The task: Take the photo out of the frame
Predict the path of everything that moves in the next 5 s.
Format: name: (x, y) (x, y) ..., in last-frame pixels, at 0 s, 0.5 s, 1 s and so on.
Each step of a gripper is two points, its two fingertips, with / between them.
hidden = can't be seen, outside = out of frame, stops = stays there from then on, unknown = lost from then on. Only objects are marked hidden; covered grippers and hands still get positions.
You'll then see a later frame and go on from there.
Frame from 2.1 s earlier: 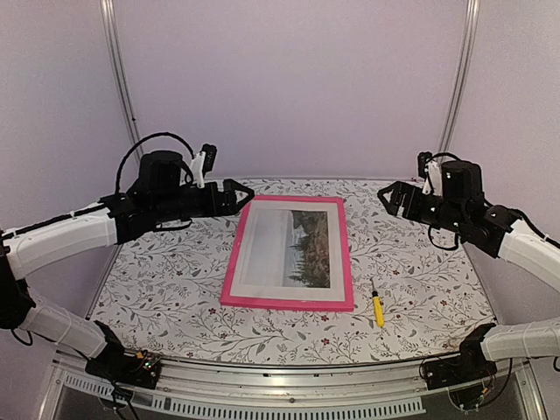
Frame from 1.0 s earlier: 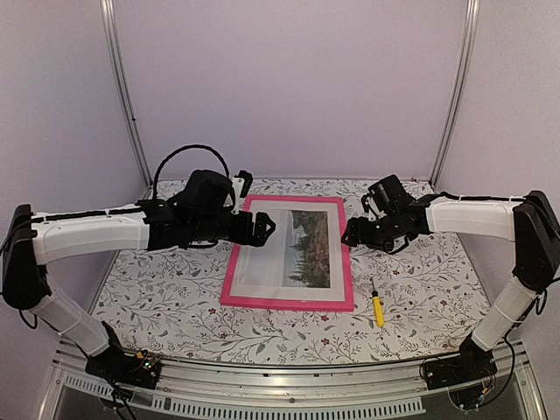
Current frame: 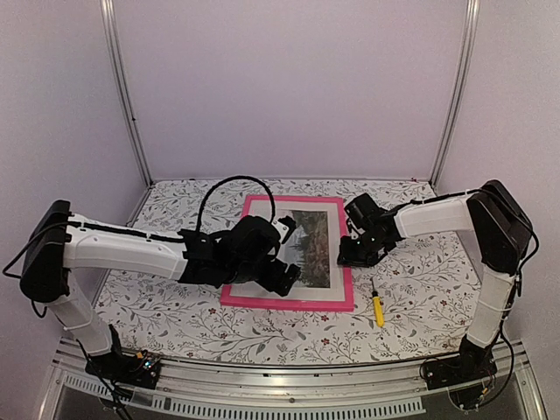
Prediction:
pink picture frame: (291, 247) (293, 246) (296, 243) (298, 241) (298, 239) (297, 235) (293, 223) (274, 198) (240, 190) (238, 218) (252, 239)
robot's left gripper: (267, 254)/(299, 274) (292, 281)/(316, 312) (292, 289)/(310, 323) (296, 278)/(308, 309) (299, 279)/(303, 299) (304, 274)/(305, 281) (300, 241)/(304, 247) (274, 198)/(282, 203) (214, 184)/(221, 182) (195, 238)/(197, 232) (211, 256)/(212, 249)
robot's right gripper: (338, 262)/(349, 264) (344, 258)/(351, 259) (347, 253)/(354, 253) (351, 251)/(358, 251) (351, 248)/(358, 249) (344, 233)/(360, 236) (341, 175)/(372, 188) (361, 170)/(390, 183) (355, 196)/(384, 206) (334, 229)/(361, 238) (316, 241)/(340, 253)

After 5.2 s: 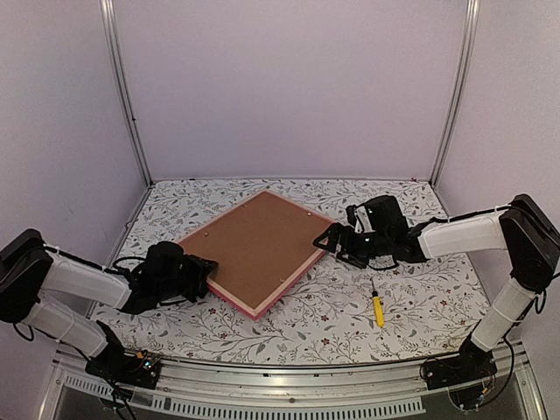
pink picture frame: (257, 246) (260, 248) (262, 250) (262, 250) (262, 250) (265, 251) (277, 255) (287, 260) stops
robot's left gripper: (212, 277)/(216, 262) (202, 292)/(221, 267) (189, 249)/(216, 233) (185, 234)/(208, 220) (192, 237)/(214, 223) (197, 236)/(219, 223) (213, 252)/(238, 242) (226, 269)/(252, 260) (227, 280)/(254, 271) (214, 267)/(241, 257) (224, 240)/(251, 231)
robot's right gripper: (314, 244)/(336, 257) (316, 251)/(338, 264) (318, 254)/(342, 266) (315, 249)/(339, 261) (312, 251)/(336, 261) (310, 251)/(334, 261) (313, 248)/(339, 258) (323, 246)/(350, 254) (320, 243)/(347, 249) (325, 238)/(355, 242) (351, 264)/(384, 267)

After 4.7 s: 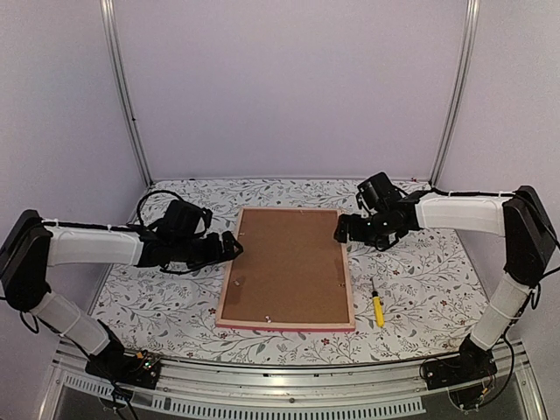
yellow screwdriver: (377, 305) (377, 305) (377, 305) hidden hidden (331, 240) (306, 238) (289, 230) (285, 231) (286, 235) (288, 238)
robot's left gripper: (214, 258)/(242, 249) (229, 237)/(255, 228) (233, 233)/(258, 224) (238, 233)/(262, 222) (246, 232)/(267, 218) (263, 235)/(280, 222) (276, 225)/(284, 216) (264, 207)/(265, 202) (263, 201)/(262, 198) (263, 202)/(263, 200) (264, 204)/(264, 203)
robot's right gripper: (335, 237)/(366, 241) (356, 276)/(389, 279) (371, 312)/(394, 312) (370, 319)/(385, 319) (370, 298)/(375, 297) (347, 262)/(352, 261) (312, 254)/(317, 252) (296, 246)/(299, 246) (294, 245)/(296, 246) (295, 248)/(296, 249) (297, 252)/(298, 253)

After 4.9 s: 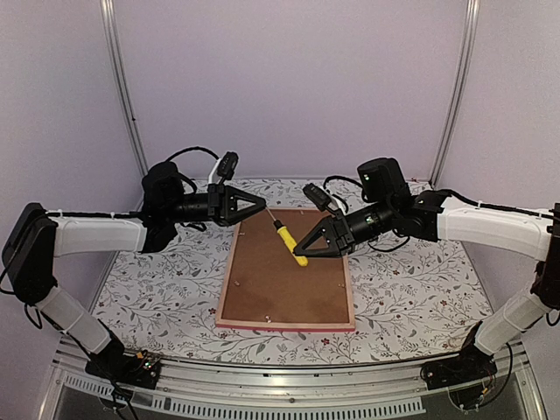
yellow screwdriver: (288, 238) (288, 240) (284, 222) (283, 203) (283, 199) (282, 200) (281, 200) (289, 208) (305, 216) (325, 225) (340, 223)
robot's left gripper: (264, 204)/(264, 202) (264, 205)/(264, 205) (251, 198)/(251, 198) (245, 188)/(245, 188) (243, 185)/(243, 185) (244, 186)/(244, 186) (243, 191)/(243, 191) (234, 206)/(237, 191) (214, 238)/(233, 224) (222, 246)/(246, 236) (225, 222)/(247, 216)
robot's right gripper: (297, 252)/(298, 253) (295, 252)/(298, 255) (297, 235)/(308, 246) (295, 199)/(301, 216) (290, 192)/(293, 206) (285, 195)/(288, 206) (286, 200)/(287, 204) (289, 211)/(291, 214) (310, 215)/(314, 217) (327, 227)/(331, 229) (343, 221)/(347, 223)

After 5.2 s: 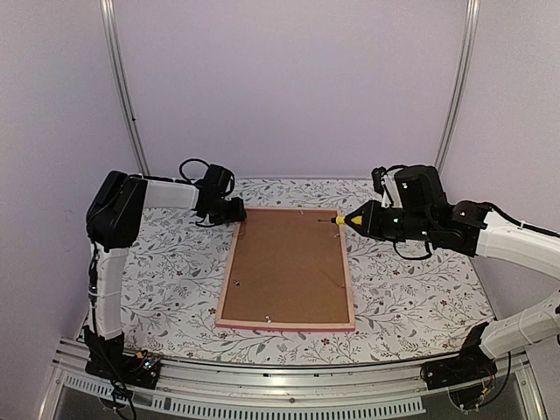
pink picture frame: (289, 262) (289, 262) (296, 278) (299, 286) stops
yellow screwdriver: (347, 220) (347, 220) (344, 233) (327, 246) (303, 249) (279, 244) (264, 245) (263, 248) (263, 252) (264, 258) (274, 265)
robot's left gripper: (229, 218)/(244, 215) (237, 218)/(241, 217) (241, 230)/(244, 229) (241, 242)/(247, 240) (231, 236)/(244, 232) (225, 264)/(236, 261) (231, 267)/(241, 264) (231, 275)/(239, 273) stops
robot's right gripper: (347, 220)/(352, 221) (349, 220)/(354, 221) (348, 227)/(352, 228) (329, 253)/(333, 254) (301, 249)/(306, 249) (275, 245)/(280, 245) (263, 248)/(268, 248) (260, 251)/(265, 251) (260, 255)/(265, 255) (262, 262)/(267, 261) (272, 267)/(277, 267)

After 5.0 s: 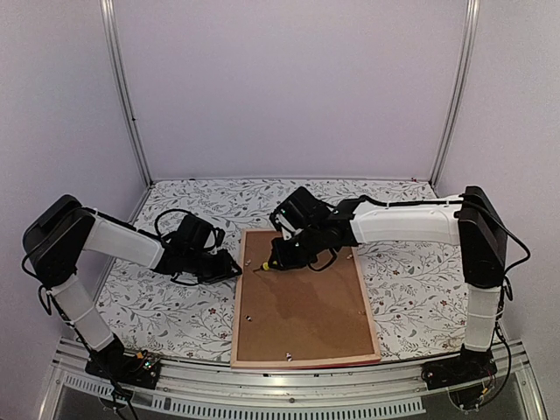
yellow screwdriver: (273, 263) (291, 285) (291, 321) (299, 336) (307, 339) (311, 343) (321, 338) (340, 321) (365, 298) (373, 289) (373, 291)
robot's right gripper: (270, 267)/(275, 266) (292, 287)/(297, 286) (292, 326)/(296, 323) (303, 341)/(307, 338) (309, 342)/(313, 339) (315, 342)/(319, 339) (324, 337)/(329, 333) (344, 318)/(349, 315) (368, 298)/(374, 296) (372, 292)/(378, 290) (374, 297)/(380, 294)

